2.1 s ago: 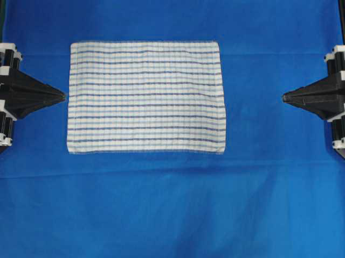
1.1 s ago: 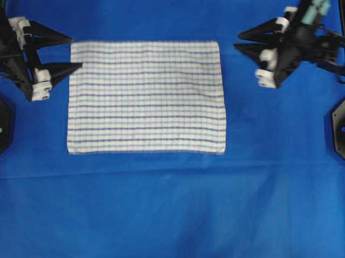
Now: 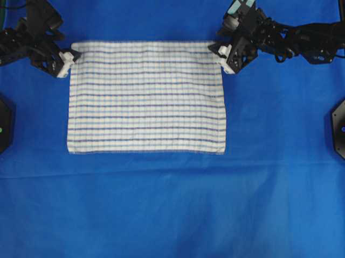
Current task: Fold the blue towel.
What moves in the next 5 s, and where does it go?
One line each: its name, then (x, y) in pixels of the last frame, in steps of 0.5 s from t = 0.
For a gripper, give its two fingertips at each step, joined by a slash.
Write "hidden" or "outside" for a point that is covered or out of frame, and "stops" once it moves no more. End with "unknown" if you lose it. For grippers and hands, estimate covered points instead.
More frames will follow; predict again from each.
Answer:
blue and white striped towel: (146, 97) (146, 96) (146, 94) (146, 96) (146, 103) (146, 115) (146, 121) stops
robot's left gripper: (65, 33)/(85, 54) (73, 41)/(80, 49) (78, 46)/(80, 49) (76, 33)/(79, 36) (82, 65)/(83, 68) (80, 107)/(81, 110) (75, 132)/(76, 136) (76, 126)/(77, 143) (75, 120)/(75, 139) (72, 98)/(75, 118) (72, 88)/(80, 110)
robot's right gripper: (208, 52)/(222, 30) (213, 46)/(218, 39) (213, 46)/(218, 38) (213, 39)/(218, 31) (214, 66)/(218, 57) (221, 108)/(222, 98) (224, 131)/(225, 121) (222, 133)/(223, 123) (218, 142)/(222, 111) (218, 108)/(226, 80) (213, 105)/(223, 79)

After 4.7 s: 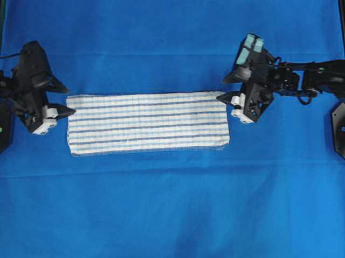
blue and white striped towel: (147, 123) (147, 122) (147, 120) (149, 109) (150, 96) (157, 87) (167, 79) (180, 73) (198, 79) (216, 86) (196, 94)
robot's left gripper: (71, 89)/(78, 111) (71, 86)/(80, 108) (73, 98)/(74, 100) (76, 93)/(77, 95) (68, 85)/(69, 88) (68, 95)/(68, 98) (97, 134)/(97, 137) (158, 153)/(158, 156) (205, 169)/(205, 172) (235, 165)/(235, 168) (183, 167)/(183, 170)
robot's right gripper: (217, 105)/(226, 78) (211, 104)/(221, 78) (216, 96)/(219, 87) (218, 92)/(221, 83) (223, 80)/(227, 70) (219, 79)/(222, 69) (201, 34)/(206, 24) (199, 11)/(204, 1) (197, 0)/outside (201, 7)/outside (173, 17)/(177, 7)

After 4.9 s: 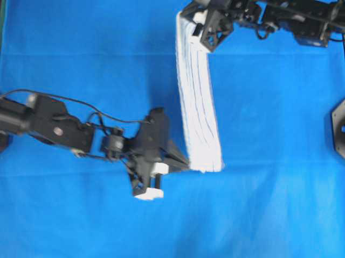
blue and white striped towel: (198, 94) (190, 95) (181, 95) (173, 96) (173, 96) (173, 96) (173, 96) (173, 96) (173, 94) stops
robot's left gripper: (193, 166)/(193, 169) (173, 167)/(173, 170) (166, 149)/(165, 179) (128, 131)/(129, 161) (112, 68)/(119, 97) (114, 53)/(123, 80) (136, 11)/(152, 40) (147, 13)/(163, 37) (149, 18)/(158, 32) (155, 27)/(157, 30) (156, 17)/(158, 20)
robot's right gripper: (179, 18)/(183, 8) (168, 18)/(173, 8) (168, 21)/outside (196, 26)/(207, 1) (218, 87)/(224, 59) (217, 79)/(224, 51) (197, 36)/(212, 9) (190, 43)/(204, 18) (194, 36)/(201, 25) (195, 35)/(200, 27) (193, 25)/(198, 16)

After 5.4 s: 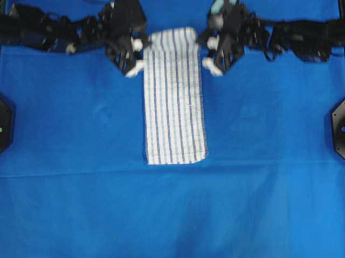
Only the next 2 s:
blue and white striped towel: (174, 97) (175, 118) (175, 124) stops
robot's left gripper: (154, 38)/(156, 41) (156, 104)/(157, 108) (155, 139)/(155, 143) (159, 141)/(159, 147) (155, 130)/(155, 156)
robot's right gripper: (196, 45)/(201, 36) (199, 100)/(201, 90) (201, 135)/(202, 124) (202, 139)/(203, 128) (196, 151)/(199, 119)

